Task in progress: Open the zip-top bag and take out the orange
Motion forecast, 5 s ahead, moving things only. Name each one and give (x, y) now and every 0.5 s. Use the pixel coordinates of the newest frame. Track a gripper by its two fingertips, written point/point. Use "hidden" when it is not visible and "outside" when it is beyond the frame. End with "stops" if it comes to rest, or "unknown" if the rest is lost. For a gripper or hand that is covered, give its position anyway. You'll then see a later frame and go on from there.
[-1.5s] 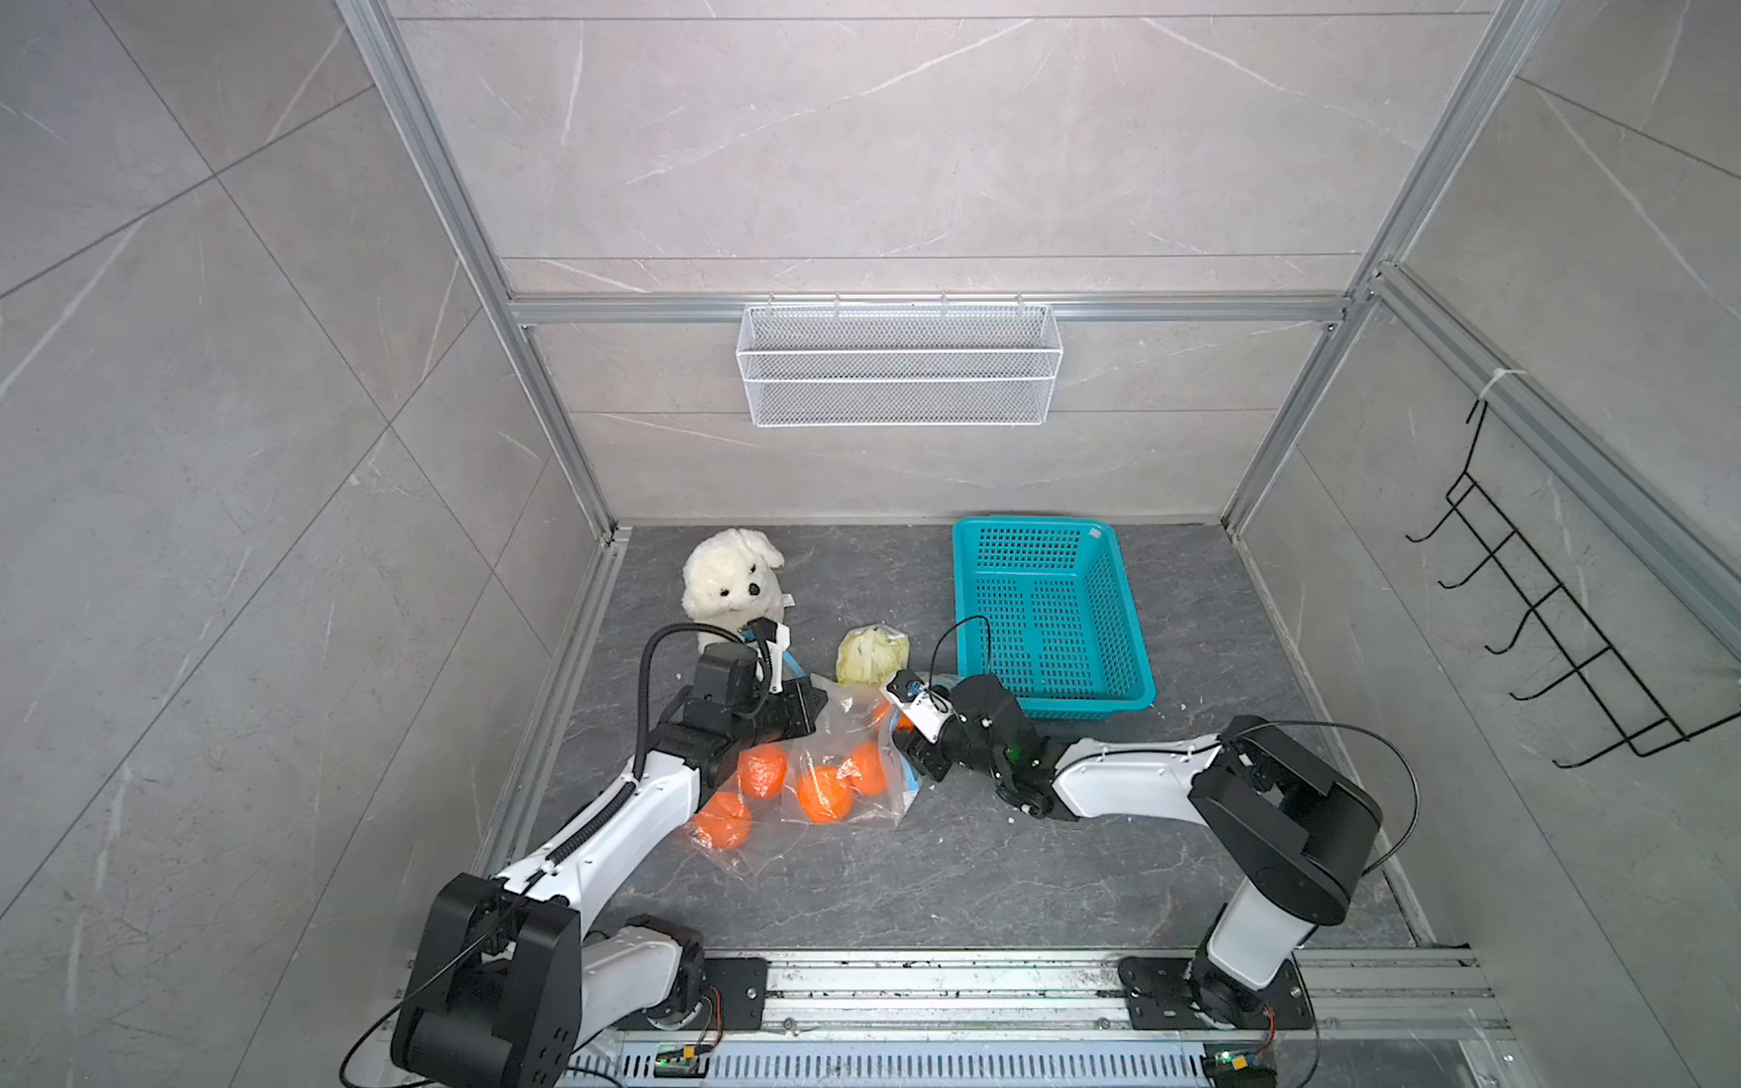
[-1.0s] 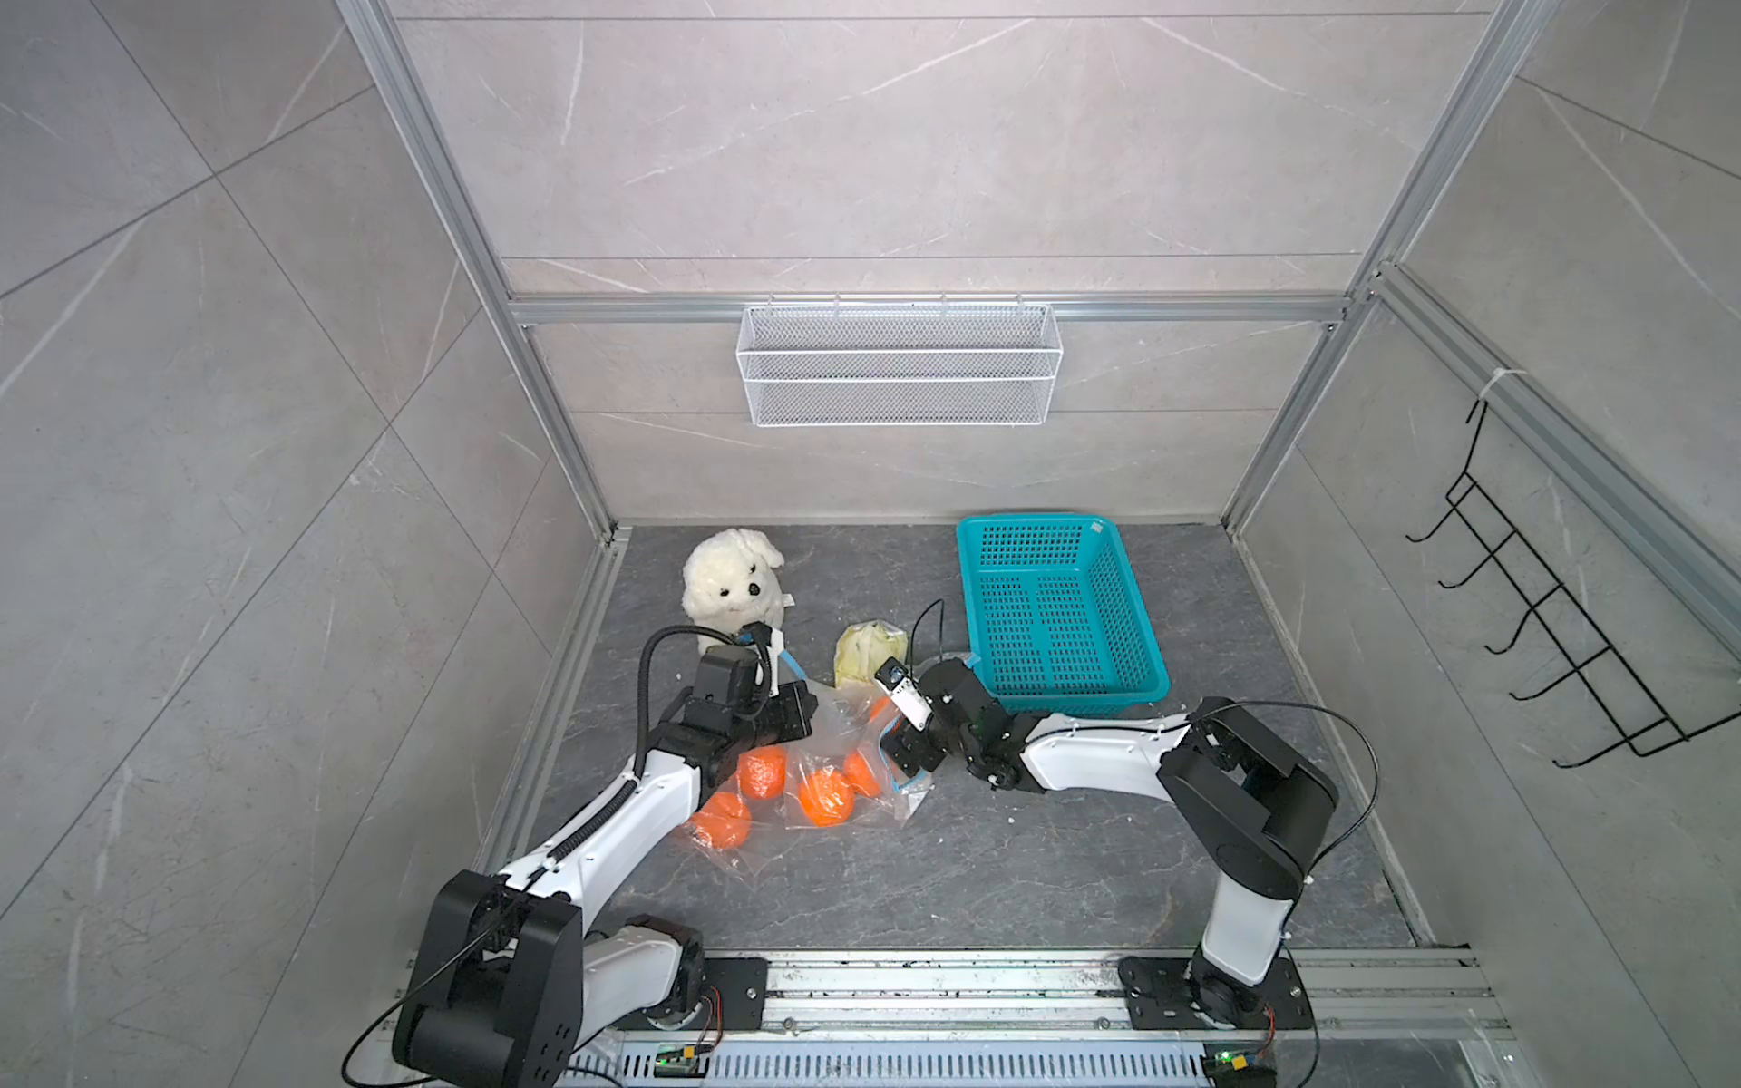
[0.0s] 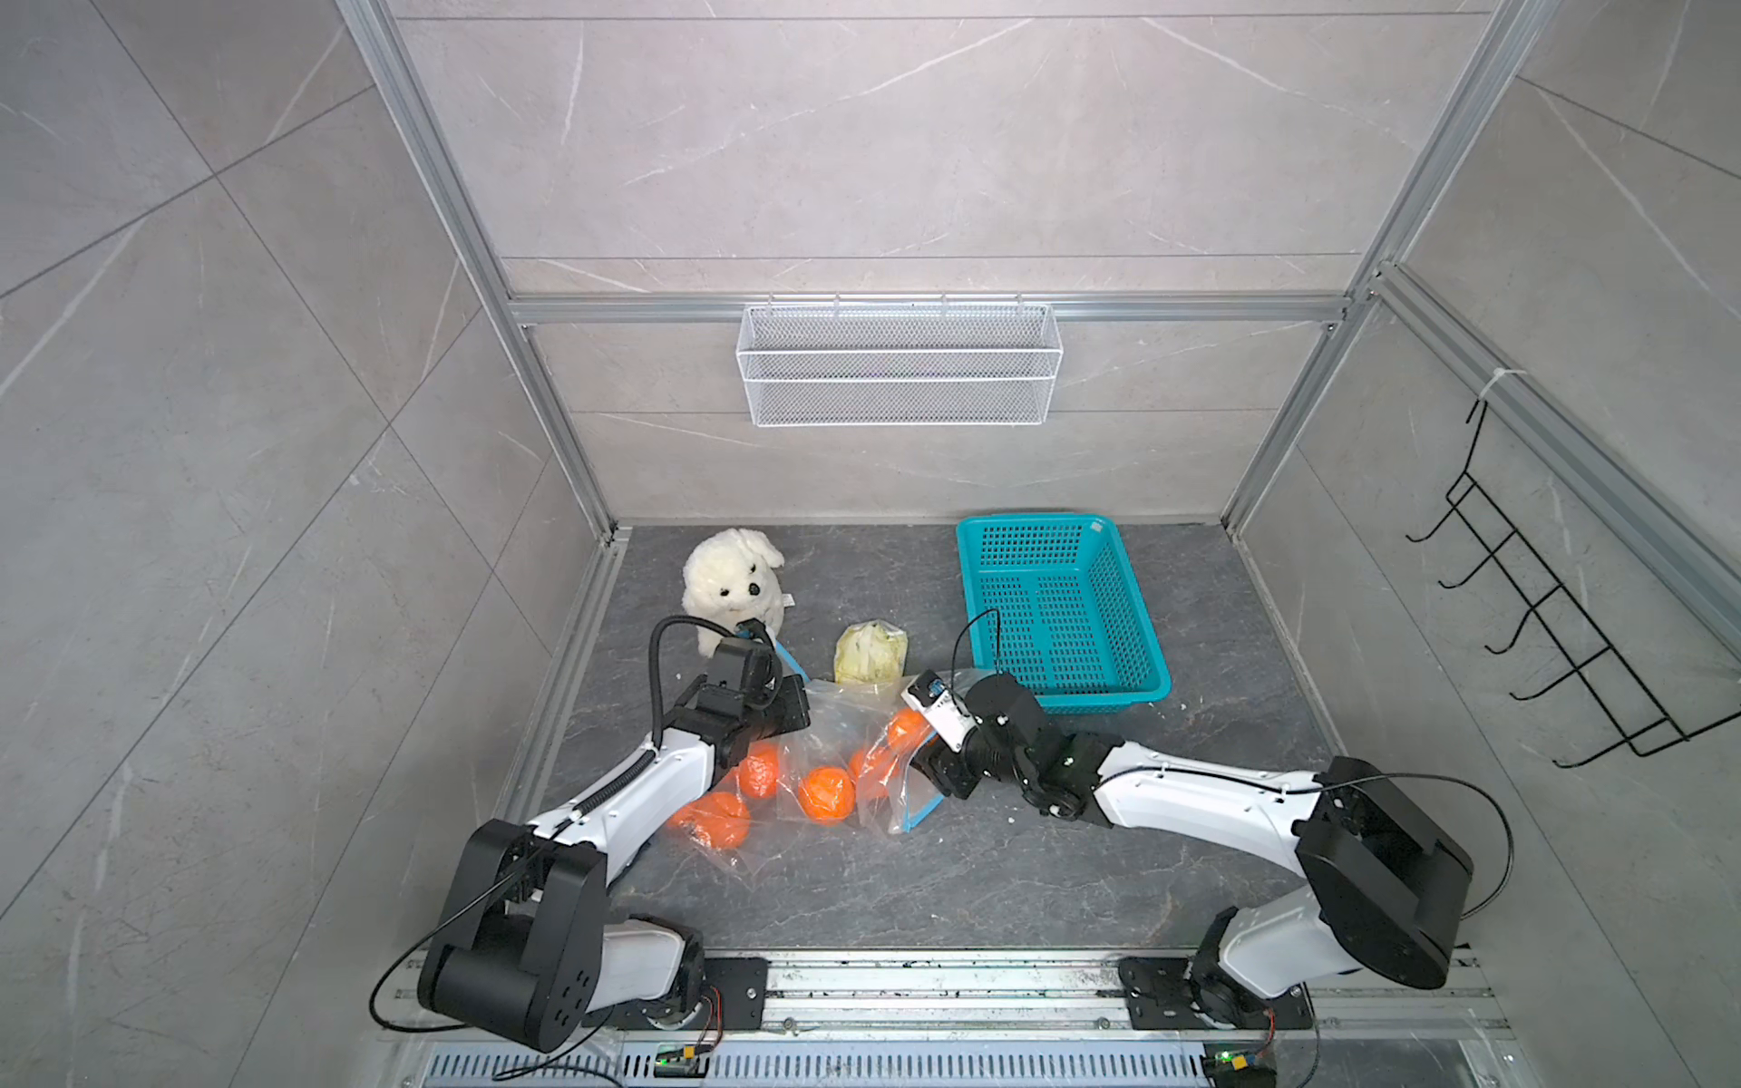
clear zip-top bag: (860, 756) (868, 746) (876, 736) (884, 726) (884, 726) (886, 728) (887, 729) (887, 729) (873, 735) (863, 746) (857, 755)
orange: (909, 729) (943, 699) (978, 669) (1012, 639) hidden (1017, 677) stops
robot's left gripper: (796, 698)/(797, 698) (783, 680)/(784, 680) (788, 682)/(790, 682) (799, 682)/(800, 681) (805, 681)/(806, 681) (802, 675)/(808, 674) (783, 685)/(820, 677) (855, 721)/(860, 721) (867, 712)/(868, 712) (855, 706)/(870, 706) (842, 725)/(853, 725)
robot's right gripper: (908, 755)/(934, 723) (928, 769)/(954, 735) (976, 712)/(1010, 685) (1005, 656)/(1042, 644) (999, 683)/(1035, 673) (1013, 637)/(1069, 626) (992, 722)/(1004, 715) (935, 759)/(938, 755) (891, 730)/(895, 725) (884, 763)/(904, 735) (872, 797)/(892, 762)

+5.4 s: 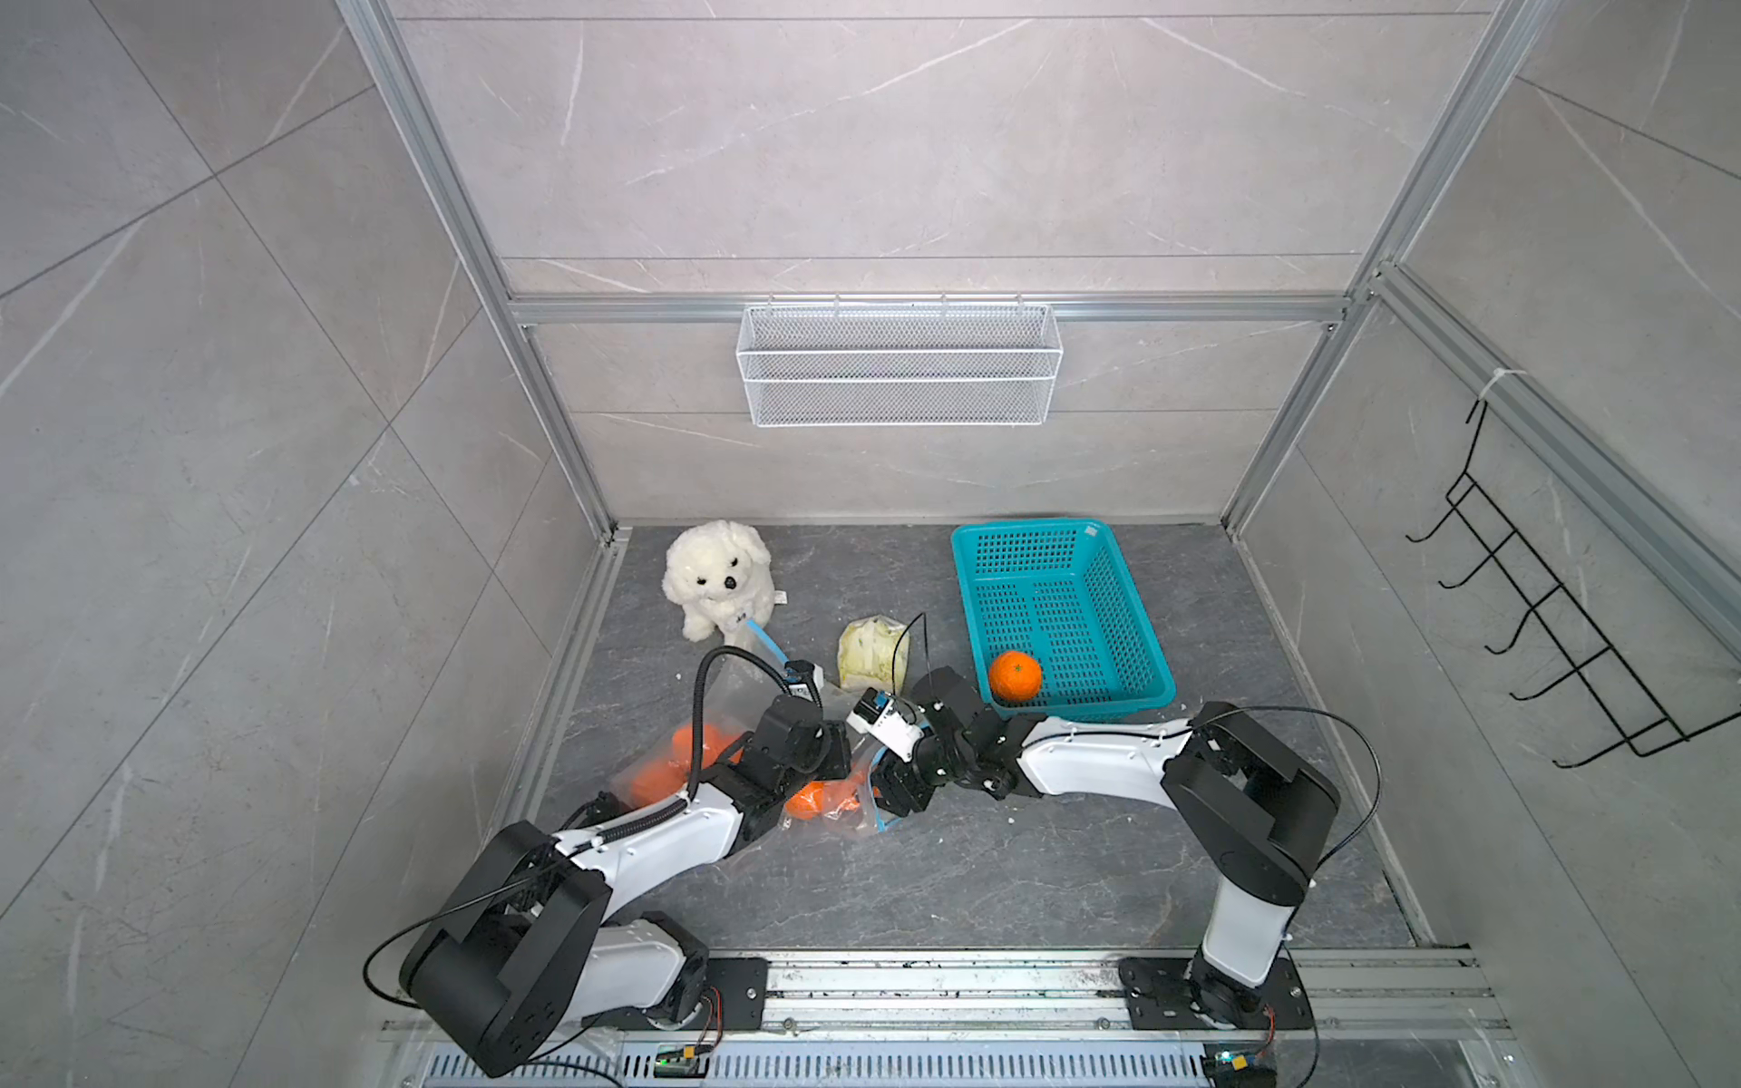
clear zip-top bag: (849, 762) (854, 762) (856, 762) (857, 762) (868, 764) (877, 767) (884, 770) (882, 772) (883, 772) (879, 772) (865, 772)
orange: (846, 792) (868, 778) (880, 764) (888, 759) (913, 752) (990, 706) (1061, 661) hidden hidden (1083, 669) (1085, 675)
robot's left gripper: (841, 734)/(846, 733) (841, 724)/(843, 724) (846, 709)/(847, 709) (851, 708)/(852, 708) (843, 712)/(844, 712) (846, 723)/(847, 723) (848, 726)/(849, 725) (847, 715)/(853, 714) (835, 714)/(853, 712) (788, 750)/(811, 746) (791, 765)/(800, 763)
robot's right gripper: (856, 797)/(874, 767) (875, 786)/(895, 760) (878, 772)/(907, 744) (867, 760)/(885, 742) (913, 758)/(933, 740) (978, 716)/(1002, 701) (1058, 669)/(1086, 664) (1063, 686)/(1090, 682) (1053, 681)/(1106, 678) (971, 732)/(993, 721) (908, 797)/(924, 784)

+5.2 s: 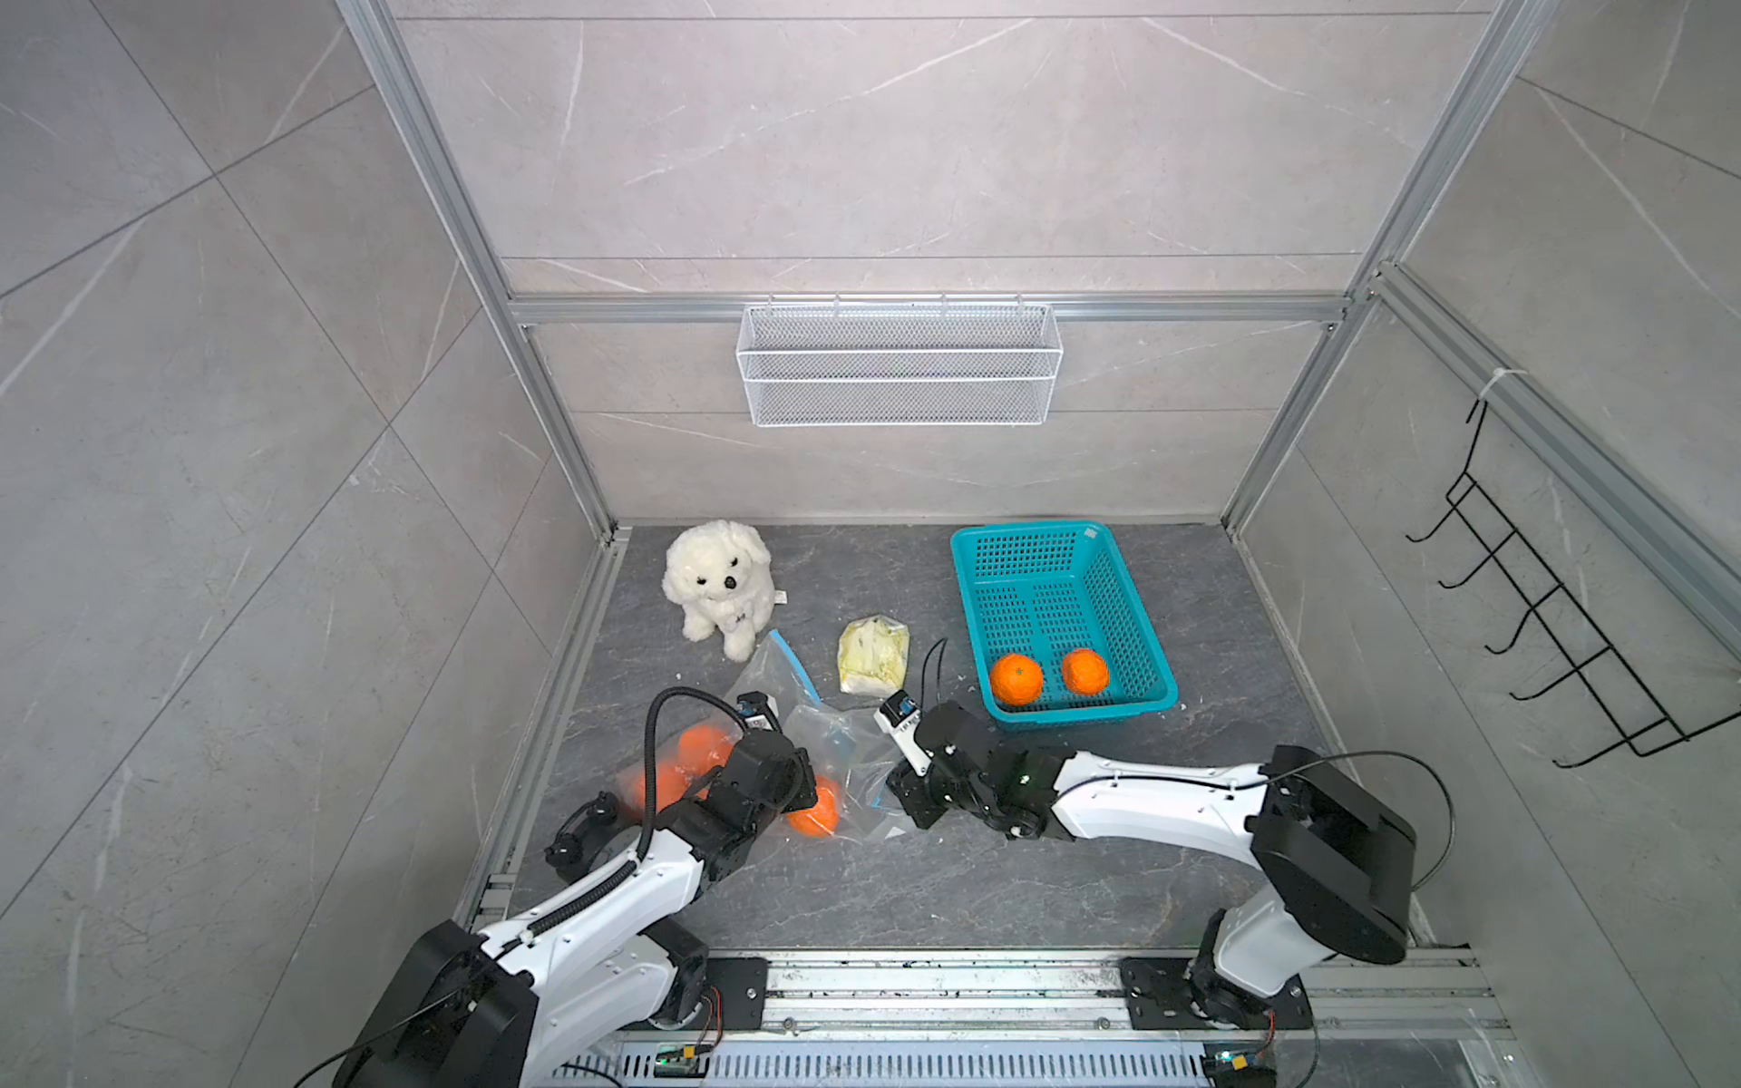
clear zip-top bag: (860, 772) (865, 778) (870, 780) (873, 778) (868, 775) (865, 772) (863, 772) (867, 762) (878, 749) (874, 740) (861, 729)
orange: (813, 808) (827, 808) (835, 800) (841, 786) (837, 791) (833, 797) (834, 797) (847, 781) (885, 759) (892, 733) (878, 709)
robot's left gripper: (797, 762)/(800, 762) (813, 748)/(814, 748) (831, 745)/(832, 745) (865, 708)/(867, 707) (809, 720)/(850, 714) (785, 756)/(843, 743) (766, 804)/(823, 787) (806, 783)/(807, 782) (824, 700)/(825, 700) (817, 722)/(818, 722) (818, 734)/(820, 734)
robot's right gripper: (884, 782)/(900, 768) (870, 804)/(896, 775) (865, 805)/(883, 779) (860, 803)/(878, 774) (876, 788)/(896, 763) (880, 788)/(900, 764) (881, 789)/(901, 766) (881, 790)/(901, 767) (901, 795)/(925, 770) (894, 785)/(924, 753) (863, 744)/(910, 707)

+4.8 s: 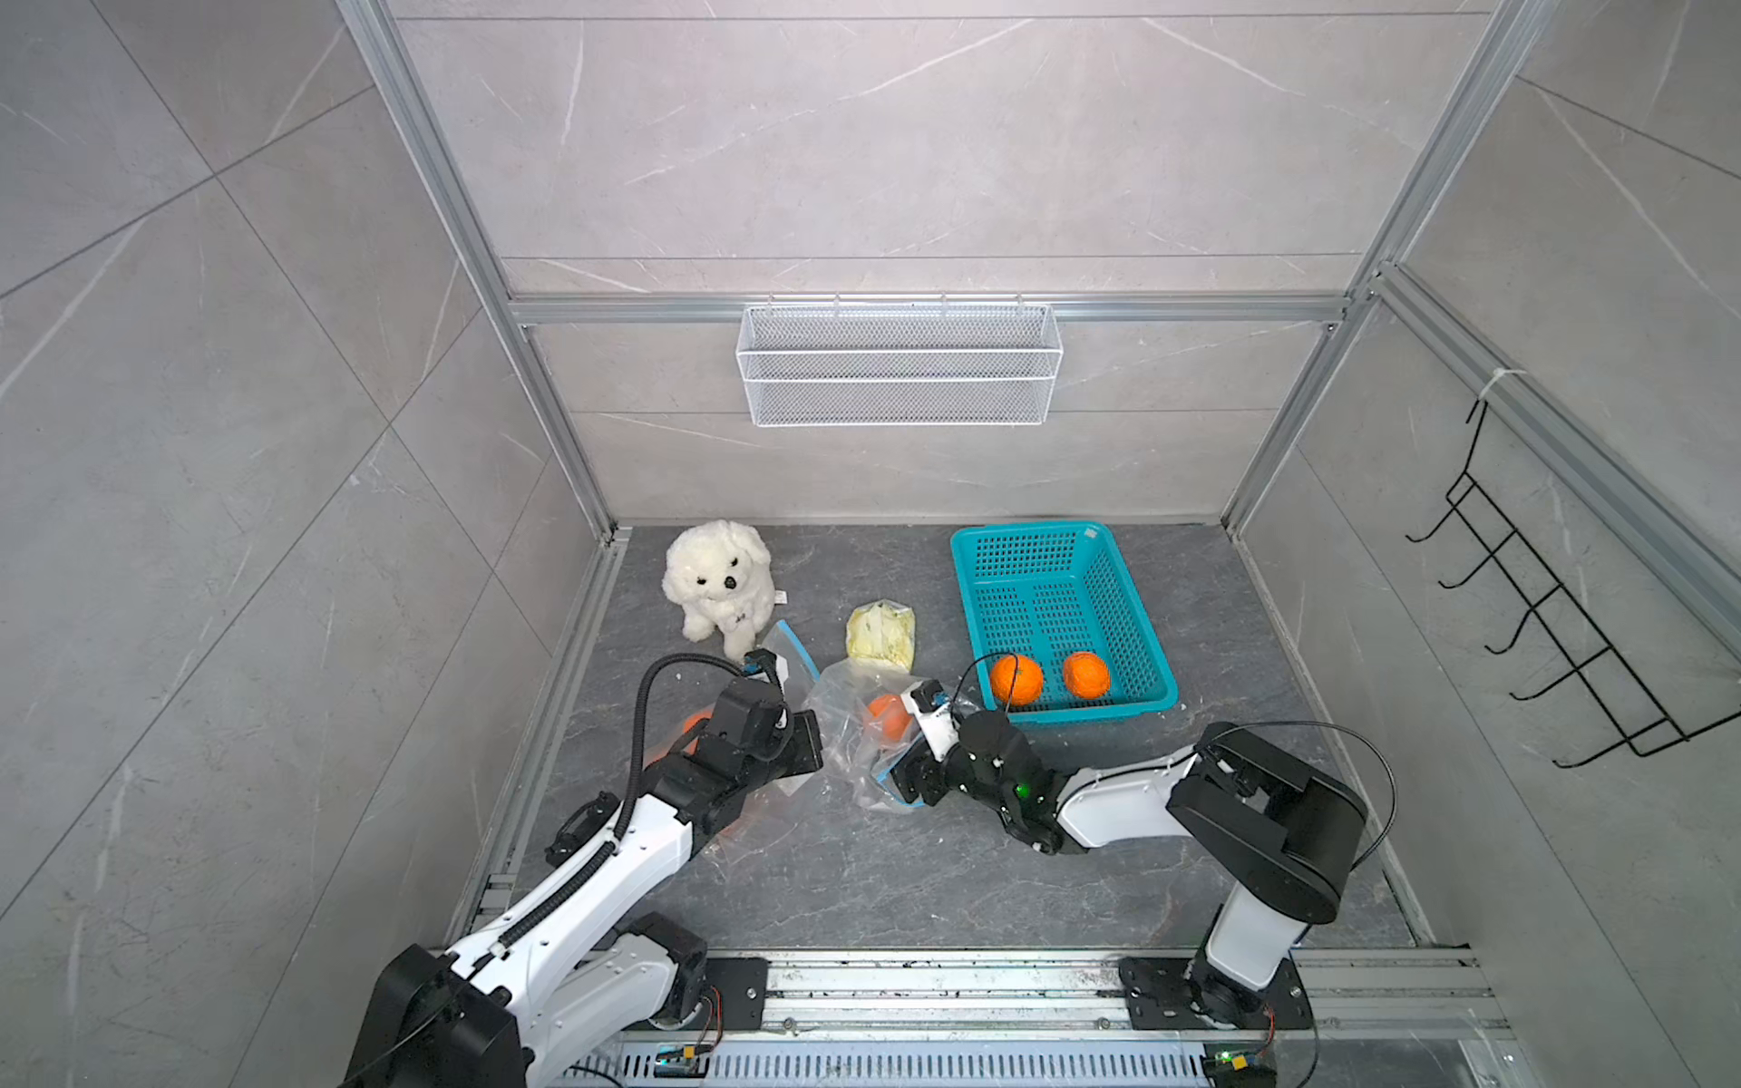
clear zip-top bag: (868, 734) (852, 721) (860, 732) (861, 732) (868, 735) (870, 738) (872, 740) (882, 740) (892, 740) (906, 751) (927, 774)
orange: (889, 715) (860, 699) (865, 700) (868, 704) (881, 715) hidden (937, 755) (983, 717) (1015, 659) (1011, 635) (1009, 647)
robot's left gripper: (817, 731)/(818, 731) (810, 738)/(837, 733) (826, 622)/(877, 619) (863, 652)/(872, 651) (885, 678)/(886, 678) (877, 675)/(879, 675) (873, 665)/(874, 665) (865, 662)/(866, 661) (843, 647)/(878, 638) (852, 719)/(897, 716) (865, 748)/(911, 748)
robot's right gripper: (877, 755)/(914, 723) (852, 737)/(899, 700) (858, 749)/(904, 711) (861, 752)/(906, 713) (856, 739)/(897, 702) (875, 745)/(905, 717) (910, 769)/(942, 740) (959, 743)/(997, 718) (993, 625)/(1037, 613) (984, 611)/(1022, 604) (984, 635)/(1021, 628)

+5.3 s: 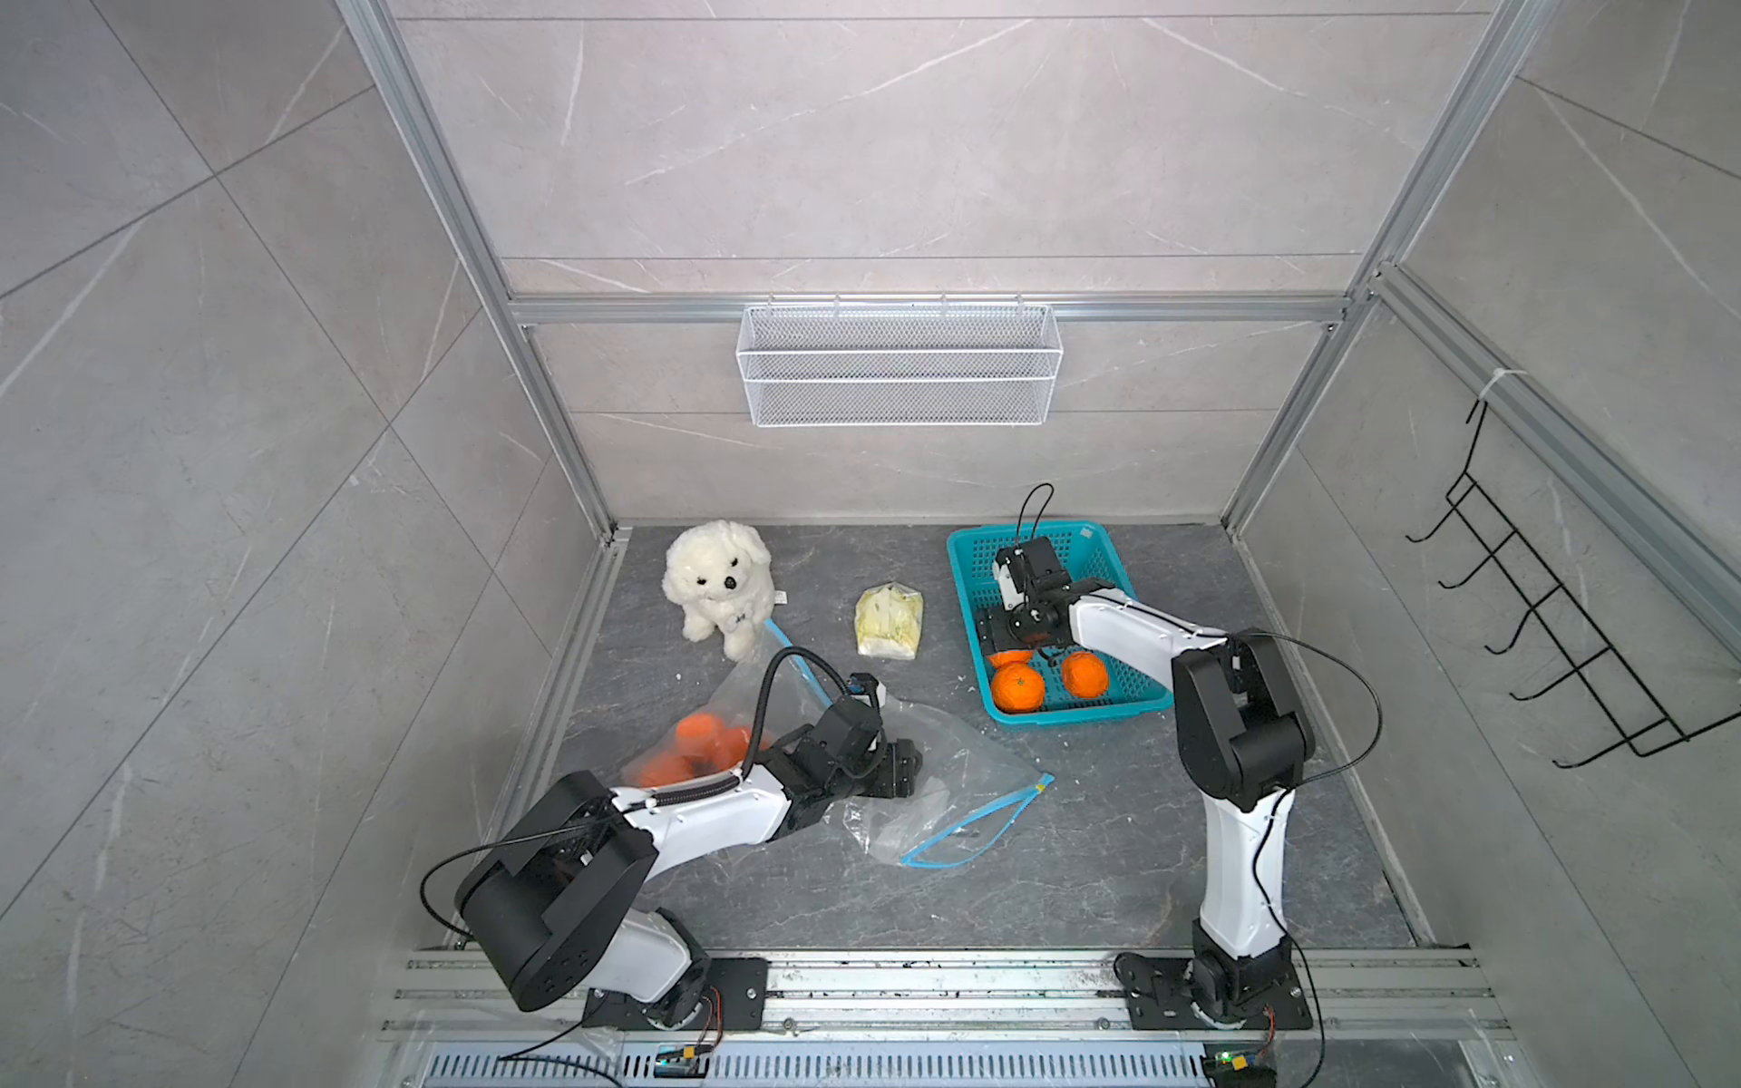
clear zip-top bag: (936, 786) (936, 786) (900, 767) (854, 751) (825, 706) (811, 677) (809, 662) (809, 662) (810, 663) (822, 669) (834, 672)
robot's left gripper: (871, 757)/(919, 759) (875, 758)/(919, 761) (861, 733)/(893, 731) (841, 678)/(864, 672) (829, 611)/(865, 599) (757, 689)/(815, 674) (798, 767)/(851, 773) (815, 761)/(849, 765) (797, 765)/(846, 770) (825, 762)/(827, 762) (843, 787)/(844, 788)
robot's right gripper: (978, 636)/(1025, 629) (983, 627)/(1033, 617) (912, 789)/(945, 762) (897, 802)/(929, 777) (855, 749)/(888, 728) (845, 727)/(879, 708) (850, 716)/(884, 698) (847, 711)/(880, 692) (851, 714)/(884, 696) (873, 733)/(905, 713) (870, 779)/(900, 756)

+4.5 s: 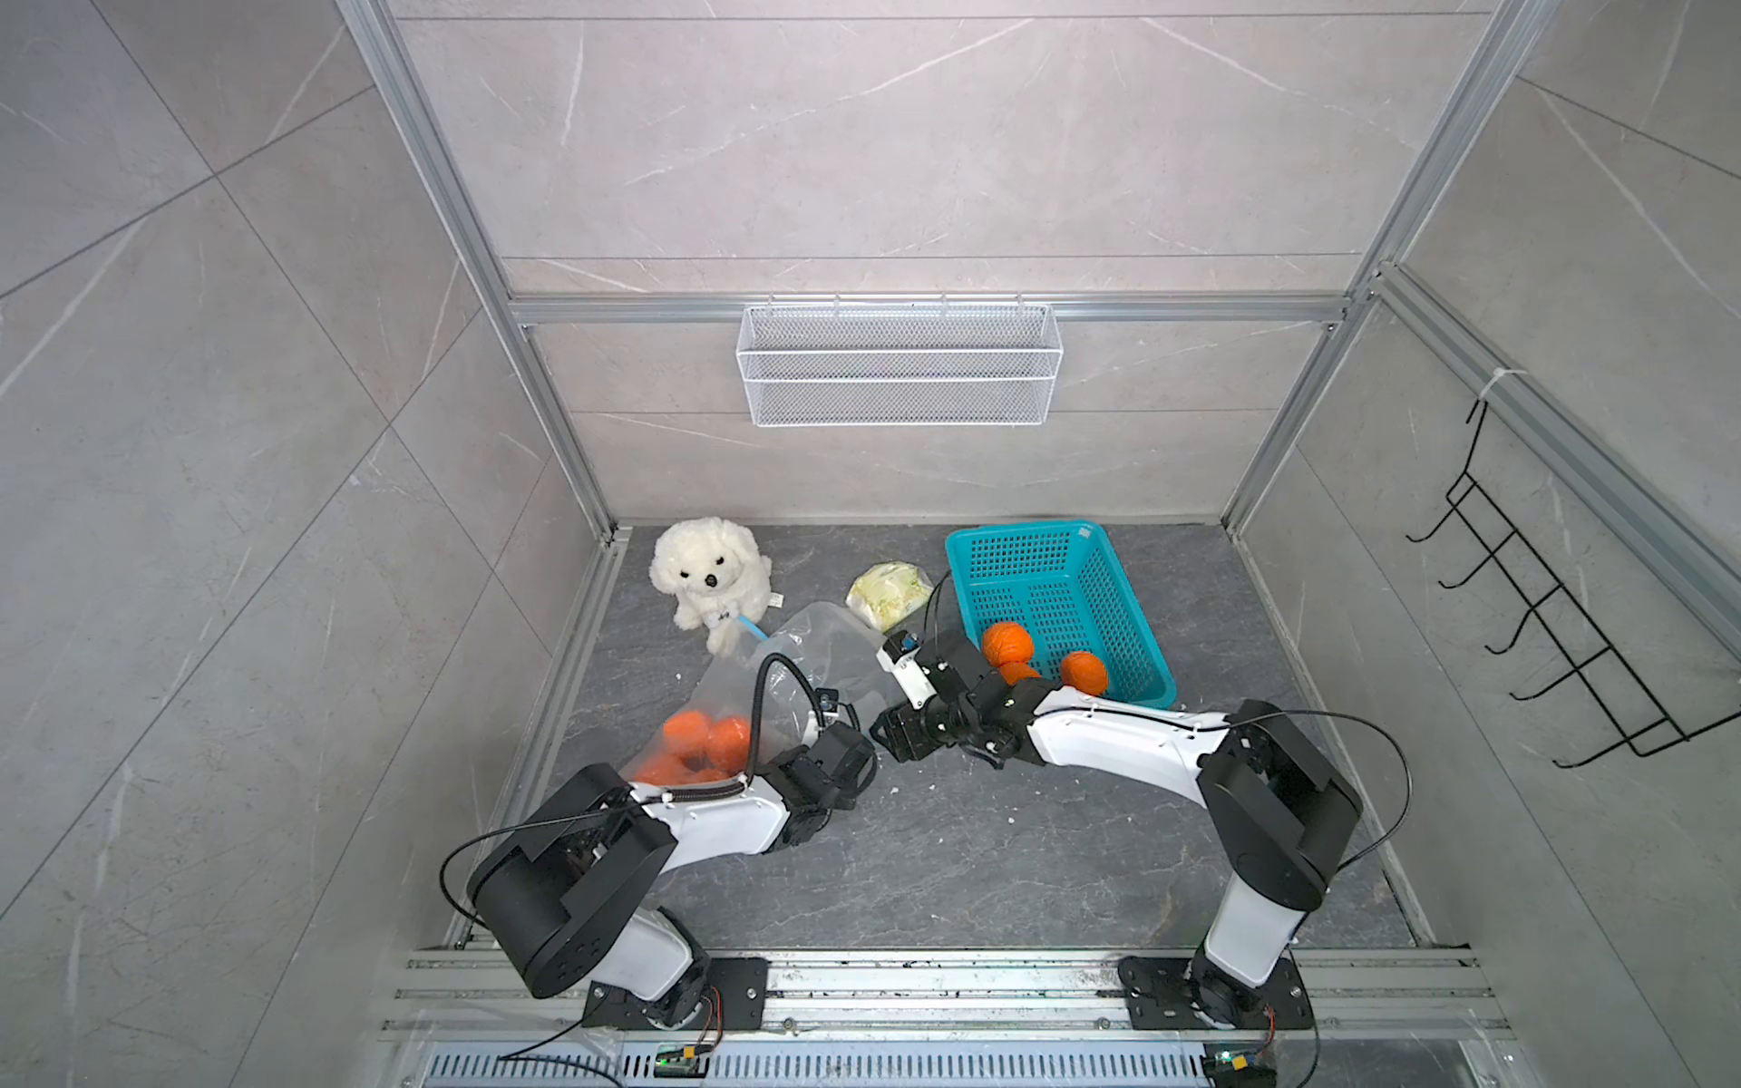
clear zip-top bag: (822, 669) (833, 671) (831, 670) (828, 663) (817, 648) (817, 644) (824, 645) (849, 647) (849, 664) (862, 669) (862, 672)
zip-top bag of oranges: (707, 732) (705, 736) (712, 745) (718, 752) (714, 750) (713, 745) (726, 745) (756, 748) (770, 767) stops
robot's left gripper: (822, 762)/(826, 762) (843, 788)/(845, 789) (753, 716)/(803, 704) (744, 673)/(795, 655) (756, 682)/(807, 665) (800, 733)/(847, 729) (831, 719)/(838, 720) (878, 770)/(879, 771) (856, 794)/(857, 794) (849, 799)/(850, 800) (834, 802)/(835, 802)
robot's right gripper: (872, 733)/(904, 713) (871, 777)/(901, 754) (847, 776)/(879, 754) (850, 746)/(885, 725) (826, 704)/(861, 686) (842, 718)/(873, 703) (858, 725)/(889, 709) (884, 747)/(916, 727) (868, 727)/(898, 703) (876, 760)/(904, 690) (886, 739)/(913, 661)

